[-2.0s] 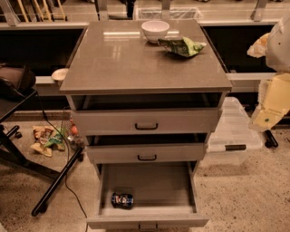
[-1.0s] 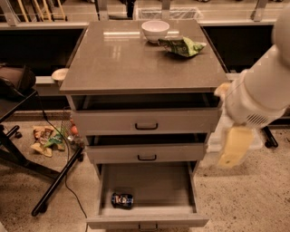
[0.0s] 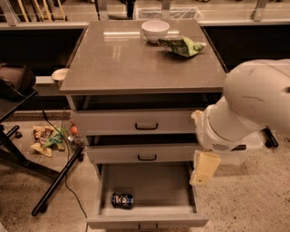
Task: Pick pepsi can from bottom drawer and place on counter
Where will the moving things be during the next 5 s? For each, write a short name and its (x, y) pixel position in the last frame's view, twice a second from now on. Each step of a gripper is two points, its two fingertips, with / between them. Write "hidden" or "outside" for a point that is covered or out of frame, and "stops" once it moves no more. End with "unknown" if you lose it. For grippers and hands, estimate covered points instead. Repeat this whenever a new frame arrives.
robot gripper: (194, 184)/(192, 116) (179, 192)/(178, 129) (166, 198)/(166, 141) (163, 199)/(164, 143) (153, 201)/(155, 150) (144, 206)/(149, 160) (140, 211)/(145, 170) (135, 210)/(143, 170) (131, 209)/(140, 171) (125, 208)/(135, 172) (119, 206)/(130, 172)

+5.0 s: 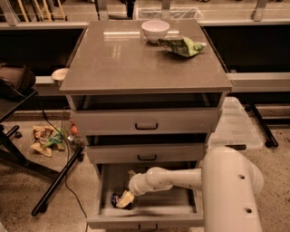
blue pepsi can: (122, 200) (122, 200) (122, 200) (122, 200) (122, 200) (122, 200) (122, 200) (122, 200) (124, 199) (133, 199) (136, 198)
robot gripper: (119, 206)/(130, 172) (115, 207)/(126, 174) (113, 208)/(123, 176) (115, 210)/(124, 178) (116, 211)/(126, 180) (118, 212)/(127, 182) (121, 211)/(129, 185) (122, 208)/(128, 189) (124, 207)/(130, 190) (133, 208)/(139, 191) (137, 207)/(143, 191)

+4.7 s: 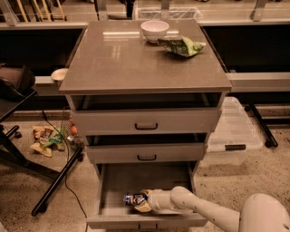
blue pepsi can: (135, 199) (137, 198) (143, 193) (148, 184) (153, 179) (156, 177) (162, 175) (166, 173) (168, 169) (181, 156) (190, 145)
robot gripper: (136, 208)/(142, 192) (137, 207)/(143, 190) (143, 202)/(149, 185) (149, 193)/(153, 176) (154, 189)/(157, 172) (158, 188)/(161, 170) (163, 186)/(166, 167) (167, 184)/(171, 163) (169, 182)/(173, 159) (181, 169)/(186, 146) (191, 158)/(195, 135)

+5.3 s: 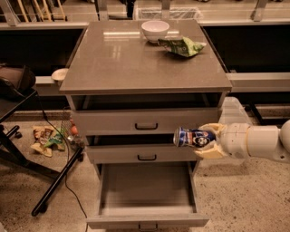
blue pepsi can: (194, 138) (197, 118) (205, 90) (201, 85) (190, 69) (174, 57) (158, 50) (150, 49) (145, 53) (146, 53) (148, 52)
robot gripper: (196, 152)/(199, 128) (198, 134)/(202, 109) (202, 104)/(209, 81) (199, 99)/(205, 76) (190, 83)/(195, 60) (175, 70)/(181, 48) (159, 62)/(167, 42) (150, 60)/(159, 42) (145, 63)/(155, 47) (145, 62)/(155, 47) (147, 65)/(159, 41)

